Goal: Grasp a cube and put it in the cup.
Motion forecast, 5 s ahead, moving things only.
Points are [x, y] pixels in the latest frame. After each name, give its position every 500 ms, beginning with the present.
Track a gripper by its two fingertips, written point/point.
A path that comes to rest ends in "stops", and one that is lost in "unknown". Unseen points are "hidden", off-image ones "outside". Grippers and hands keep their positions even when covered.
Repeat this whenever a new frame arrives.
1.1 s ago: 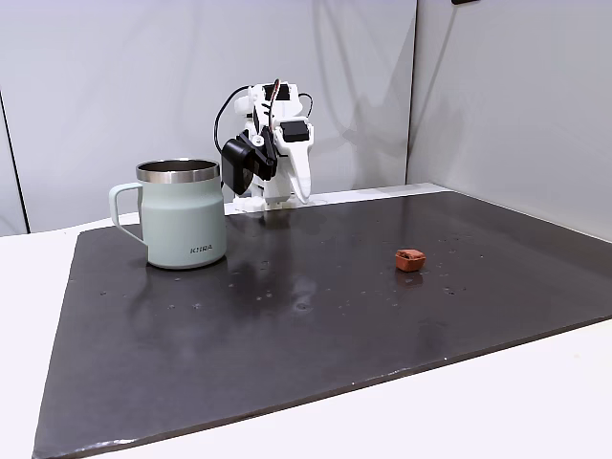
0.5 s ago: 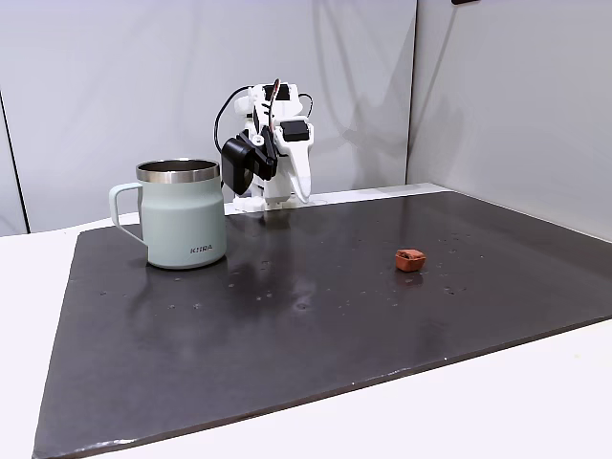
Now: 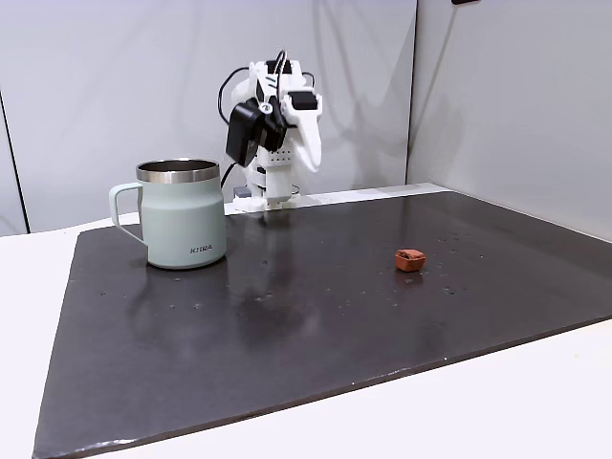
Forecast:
small red-orange cube: [410, 260] [410, 260] [410, 260] [410, 260] [410, 260] [410, 260] [410, 260] [410, 260] [410, 260] [404, 258] [406, 241]
white robot gripper: [316, 172]/[312, 170] [334, 136]/[330, 135] [373, 146]/[369, 144] [390, 156]/[376, 157] [407, 165]/[384, 169] [419, 185]/[389, 188] [423, 220]/[390, 217] [424, 249]/[391, 241] [424, 273]/[392, 262] [408, 270]/[393, 261] [411, 252]/[395, 245]

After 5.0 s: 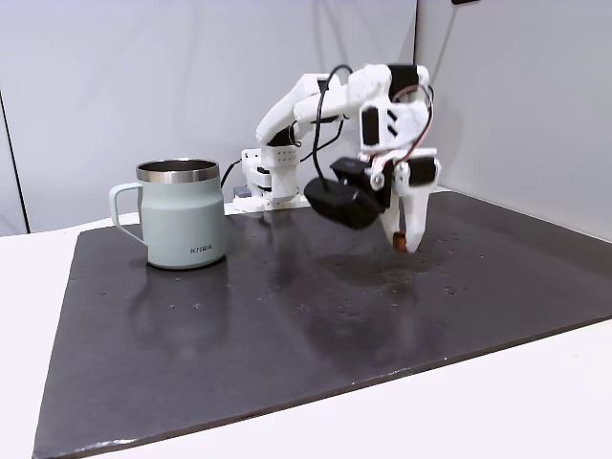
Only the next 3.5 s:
small red-orange cube: [406, 241] [394, 153] [368, 119] [307, 121] [239, 129] [184, 135] hidden hidden
white robot gripper: [411, 252]/[395, 245] [397, 159]/[384, 160] [369, 123]/[359, 127] [304, 126]/[301, 128] [230, 136]/[236, 135] [170, 143]/[184, 140] [165, 139]/[185, 139] [160, 136]/[186, 137]

